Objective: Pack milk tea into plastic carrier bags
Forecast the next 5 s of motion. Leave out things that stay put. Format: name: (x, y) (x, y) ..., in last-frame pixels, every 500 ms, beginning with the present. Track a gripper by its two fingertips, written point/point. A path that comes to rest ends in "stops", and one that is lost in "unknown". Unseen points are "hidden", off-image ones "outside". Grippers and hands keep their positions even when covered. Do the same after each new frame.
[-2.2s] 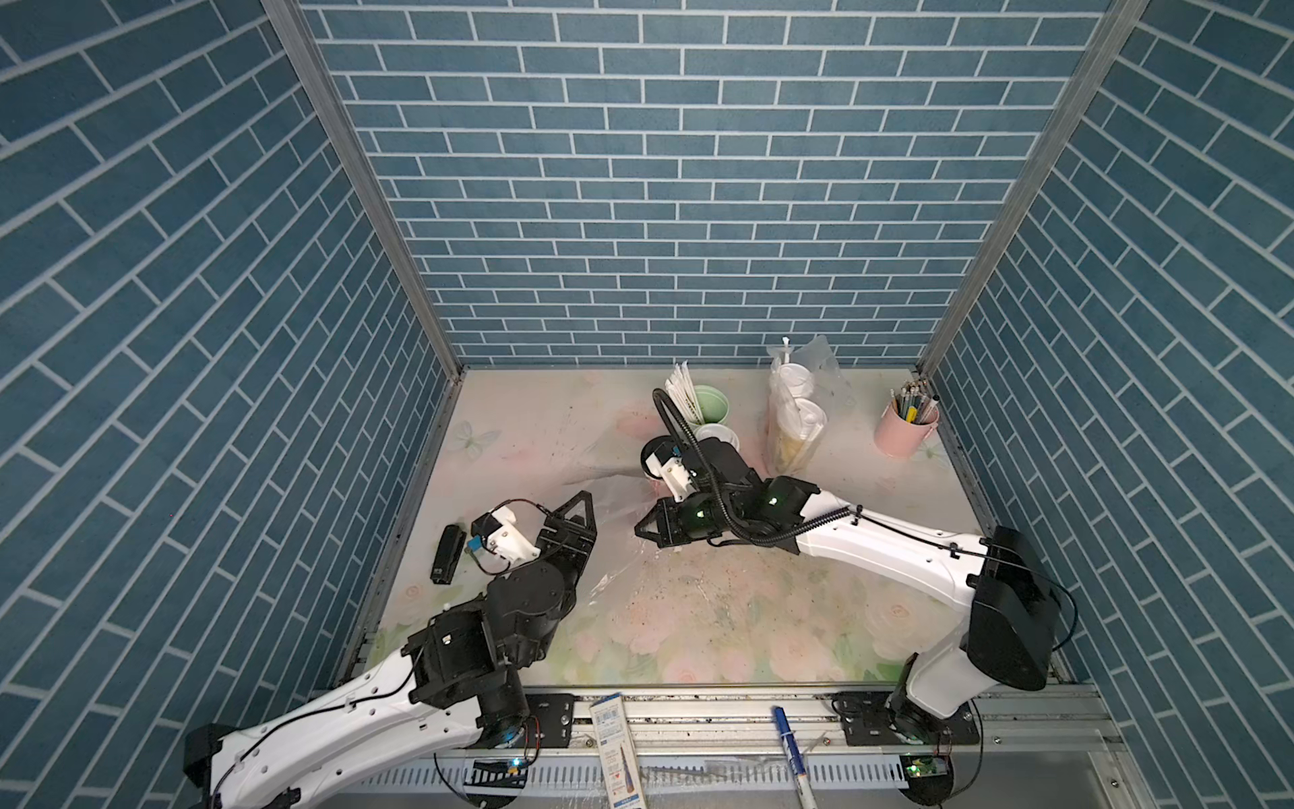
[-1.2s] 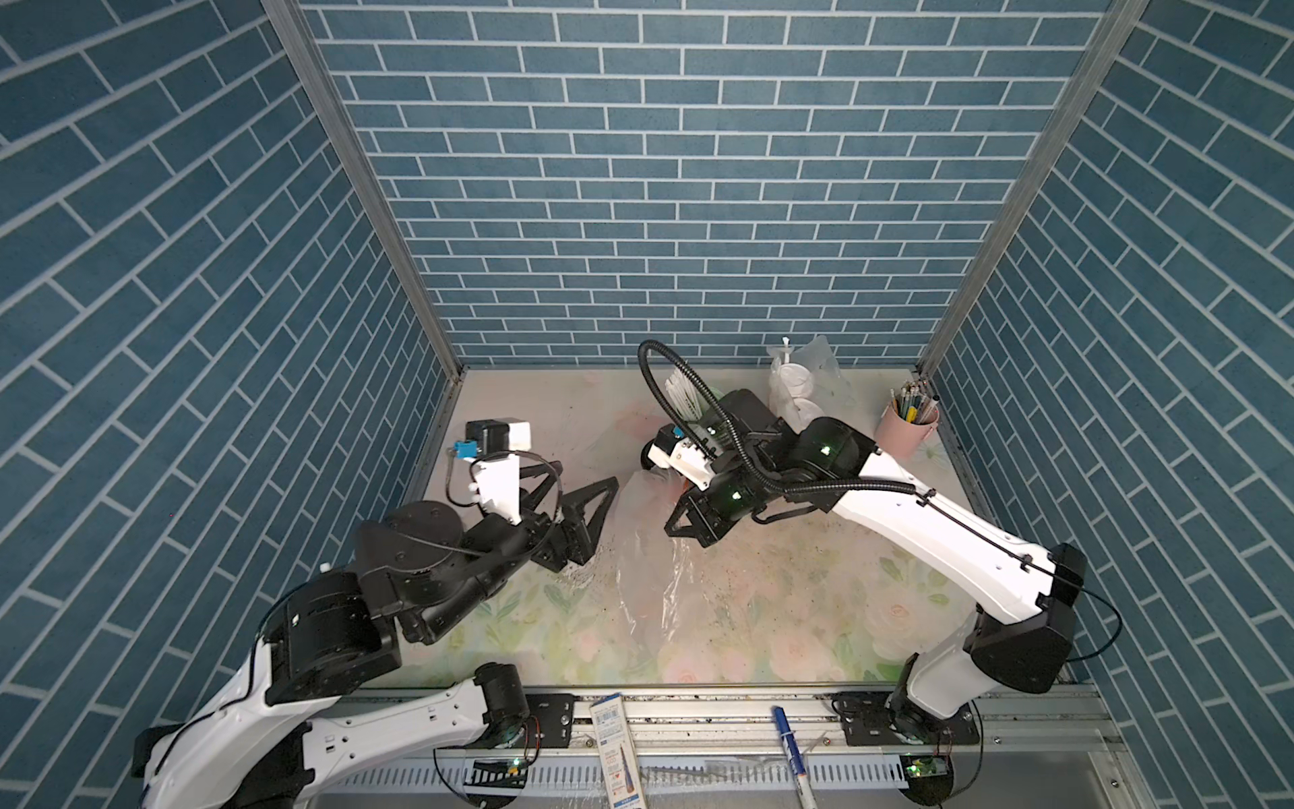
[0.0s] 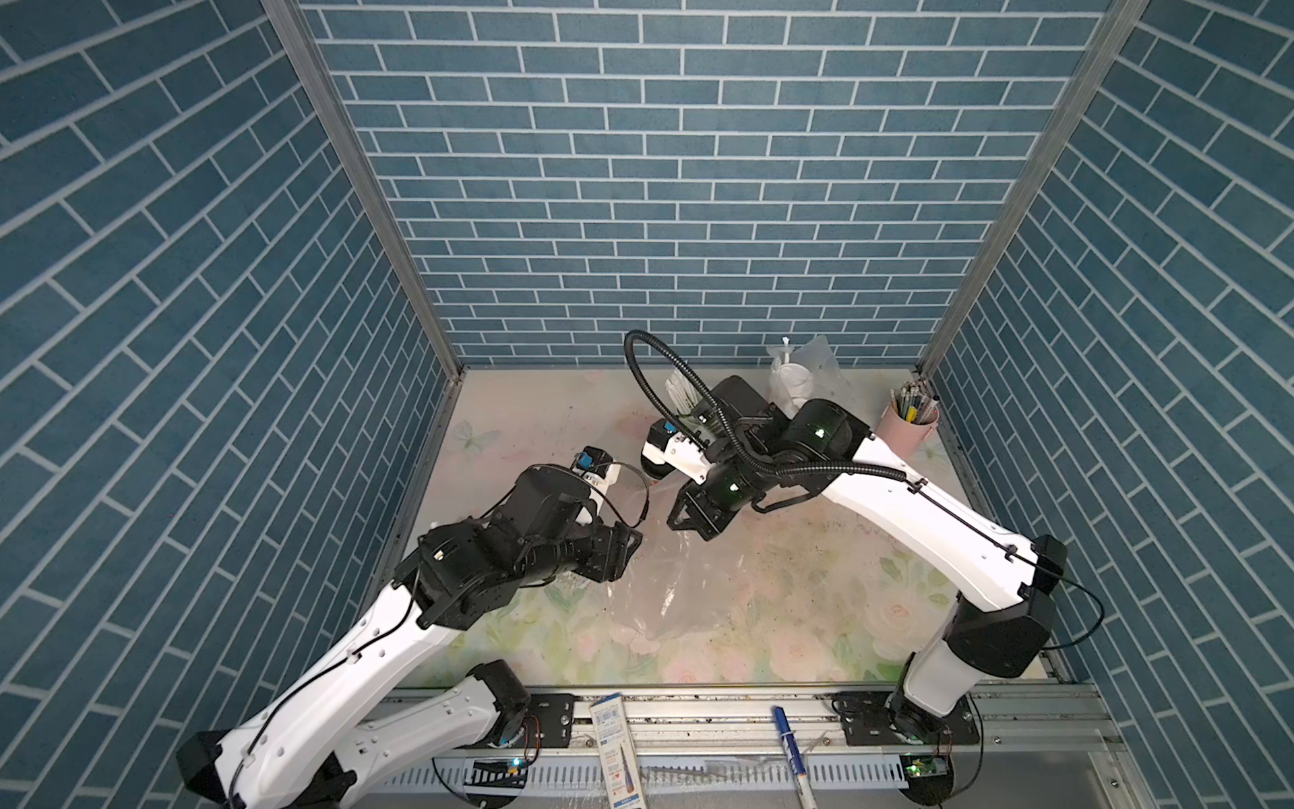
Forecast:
clear plastic carrier bag: (677, 572) (673, 572) (670, 572) (665, 570) (658, 571) (631, 572) (625, 569) (643, 563) (648, 557) (593, 556) (546, 564)
robot's left gripper: (607, 527)/(641, 539) (634, 530)/(650, 536) (635, 539)/(646, 543) (623, 539)/(639, 543) (629, 539)/(629, 540) (612, 514)/(612, 514) (667, 514)/(667, 514) (659, 507)/(659, 507) (615, 515)/(615, 516) (554, 522)/(554, 522) (530, 511)/(530, 511)
robot's right gripper: (671, 526)/(672, 525) (671, 529)/(672, 528) (671, 525)/(672, 524) (671, 524)/(672, 523) (669, 523)/(669, 522) (681, 524)/(682, 523) (694, 512)/(722, 499) (712, 458)/(747, 441) (676, 439)/(714, 417) (658, 447)/(696, 424) (650, 459)/(687, 435)

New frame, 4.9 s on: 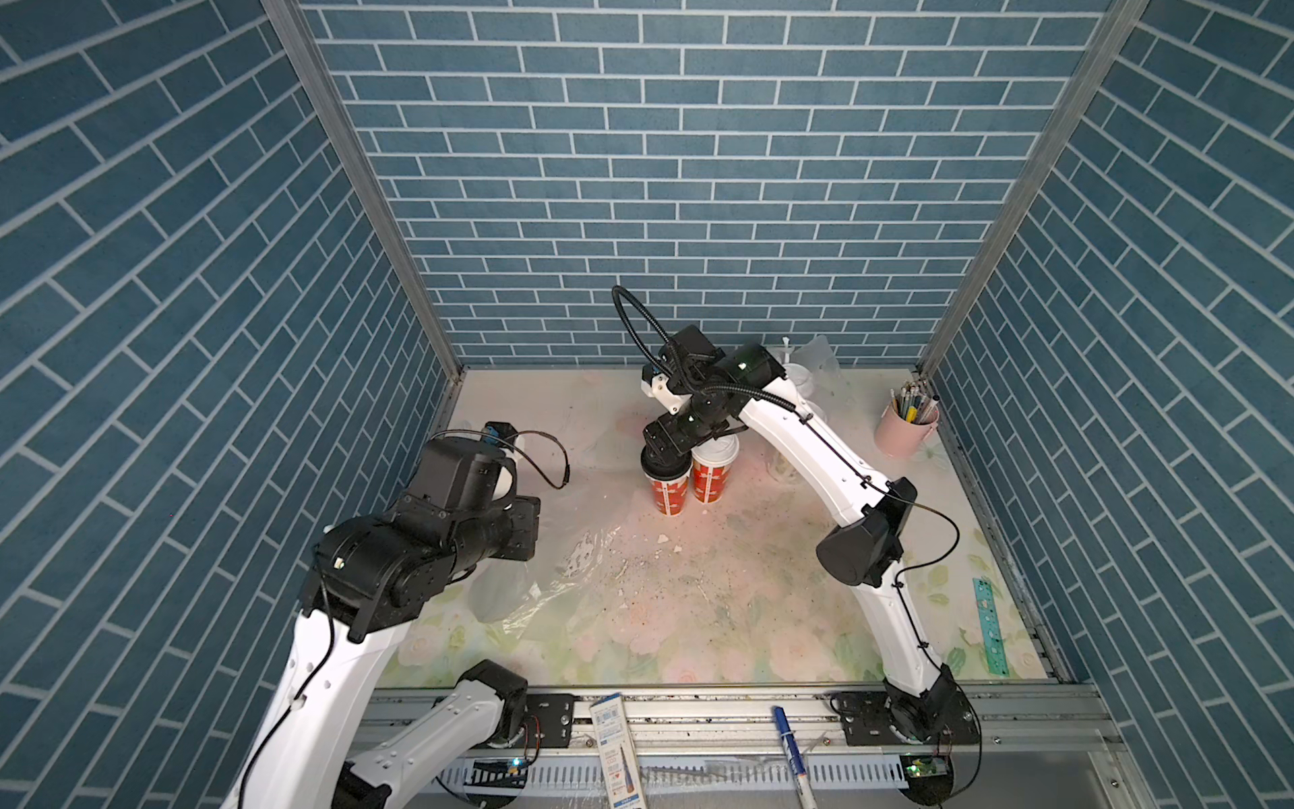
clear plastic carrier bag: (546, 564) (546, 561) (550, 562) (564, 554) (564, 554) (573, 557) (574, 553) (575, 546) (587, 537) (603, 529) (630, 526)
red cup with black lid: (667, 475) (667, 475) (667, 475) (667, 475) (667, 475) (665, 474) (671, 463) (700, 448) (720, 452) (738, 455) (740, 456)
robot's left gripper: (530, 511)/(530, 511) (533, 511)/(533, 511) (537, 511)/(537, 511) (538, 511)/(538, 511) (536, 511)/(537, 511) (536, 511)/(537, 511) (544, 505)/(544, 505) (546, 494)/(546, 494) (527, 464)/(527, 464) (596, 485)/(597, 485) (653, 489)/(653, 489)
robot's right gripper: (650, 458)/(687, 434) (646, 461)/(682, 434) (647, 465)/(681, 438) (647, 465)/(678, 440) (648, 468)/(678, 442) (647, 468)/(675, 444) (656, 449)/(686, 424) (702, 444)/(735, 418) (735, 453)/(769, 429) (749, 452)/(783, 429) (755, 454)/(789, 431)

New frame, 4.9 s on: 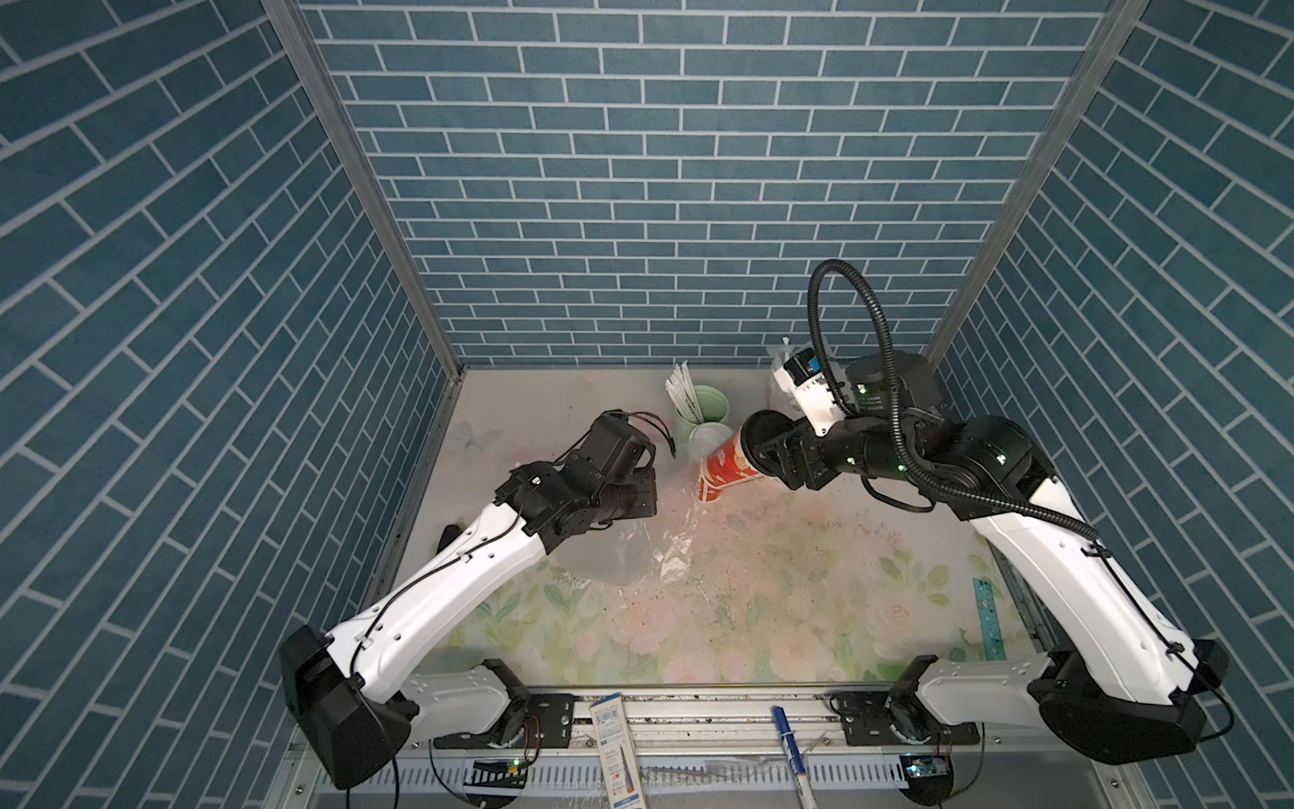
clear plastic carrier bag: (629, 528) (637, 520) (640, 508) (643, 506) (643, 510) (639, 510) (639, 514) (637, 515) (639, 525) (646, 537) (649, 540)
red cup with black lid: (744, 453) (722, 469) (703, 484) (693, 481) (673, 496) (655, 500) (667, 520) (653, 513) (634, 534) (648, 564) (653, 566)
robot's left gripper: (646, 491)/(646, 491) (665, 481)/(666, 481) (653, 470)/(653, 469) (650, 469)/(651, 468) (642, 464)/(642, 464) (638, 461)/(638, 461) (627, 459)/(627, 459) (625, 464)/(625, 464) (619, 465)/(619, 465) (612, 475)/(613, 475) (613, 485)/(613, 485)
robot's right gripper: (758, 450)/(793, 428) (744, 464)/(775, 443) (728, 476)/(755, 461) (712, 471)/(740, 457) (686, 487)/(716, 471) (668, 488)/(695, 472) (671, 510)/(701, 493) (662, 504)/(692, 486) (641, 524)/(669, 505) (645, 556)/(674, 529) (643, 564)/(673, 532)

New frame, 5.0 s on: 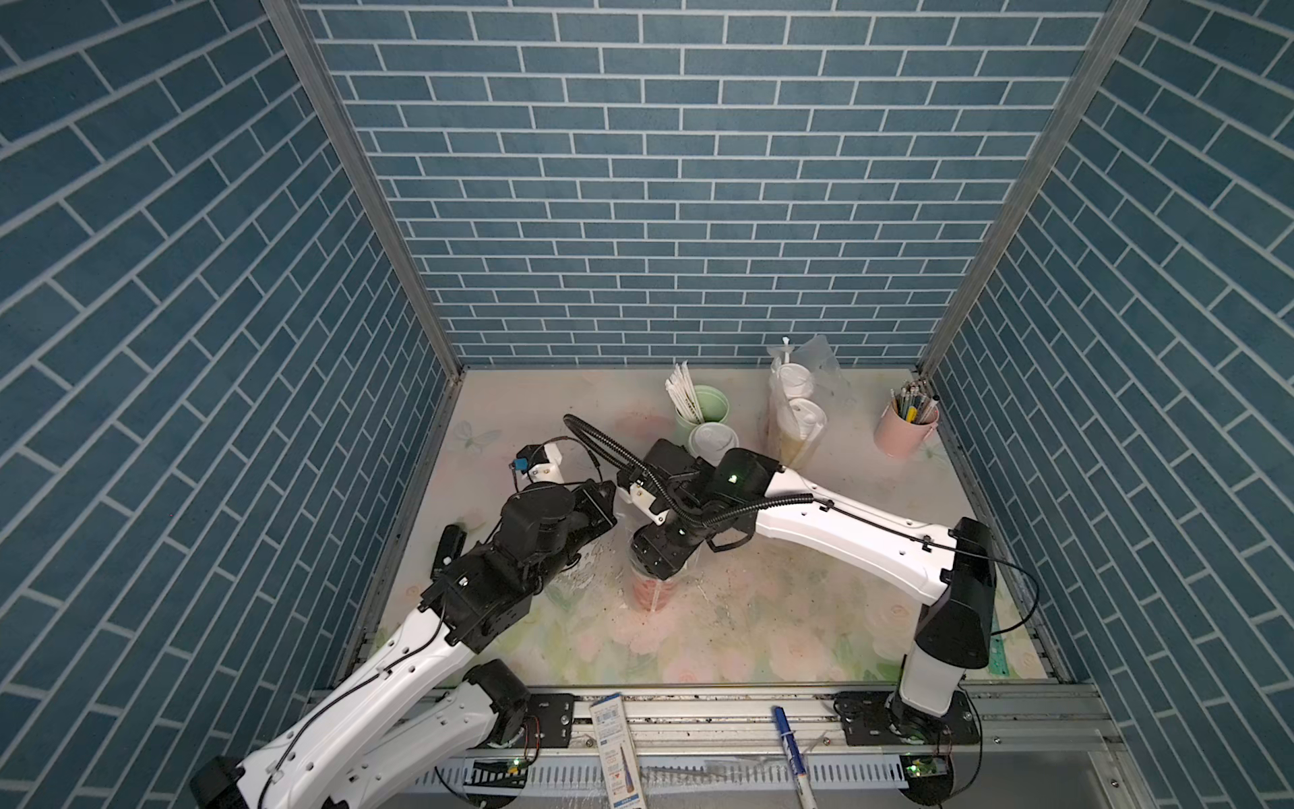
red cup with white lid: (712, 463) hidden hidden (712, 463) (712, 463) (712, 463) (712, 463) (713, 462) (713, 462) (720, 440) (727, 396)
robot's right gripper: (642, 564)/(673, 531) (641, 554)/(676, 517) (638, 521)/(676, 479) (701, 429)/(747, 403) (697, 439)/(738, 419) (698, 447)/(734, 430) (699, 447)/(731, 432) (700, 448)/(731, 432) (699, 450)/(728, 434) (710, 432)/(740, 416) (740, 392)/(774, 372)

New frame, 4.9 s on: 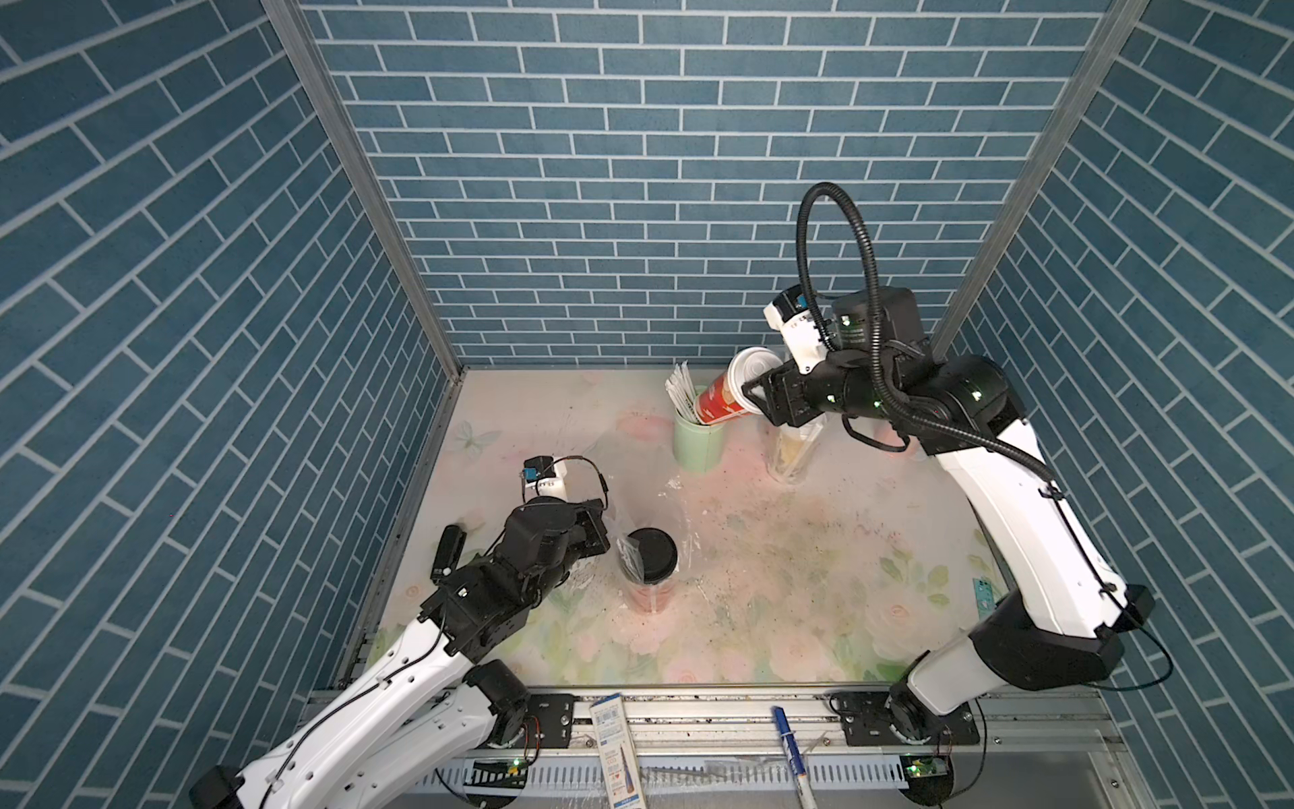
red cup with white lid: (740, 386) (674, 435) (665, 450) (656, 458) (652, 474) (649, 491) (644, 504) (638, 508) stops
robot's right gripper: (744, 390)/(779, 371) (693, 437)/(718, 408) (676, 451)/(703, 425) (656, 453)/(681, 426) (648, 472)/(672, 446) (640, 484)/(663, 458) (639, 500)/(664, 473) (639, 492)/(671, 459) (670, 486)/(701, 460) (665, 485)/(687, 473) (668, 486)/(670, 486)

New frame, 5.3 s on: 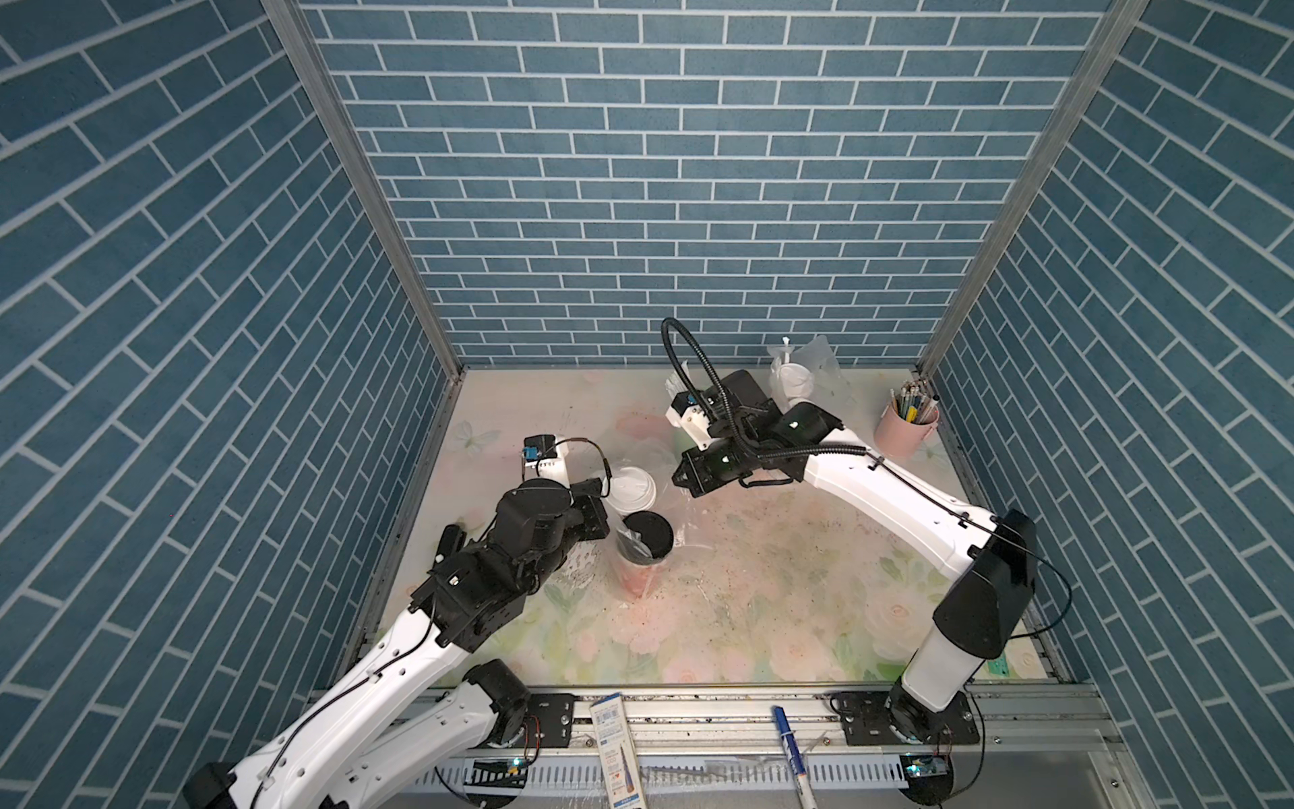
robot's right gripper: (676, 480)/(677, 479) (691, 474)/(692, 474) (695, 471)/(699, 470) (684, 435)/(718, 422) (701, 389)/(720, 382) (690, 374)/(707, 368) (681, 378)/(695, 374) (683, 373)/(692, 370) (689, 386)/(706, 380) (694, 377)/(713, 371) (694, 370)/(710, 365)

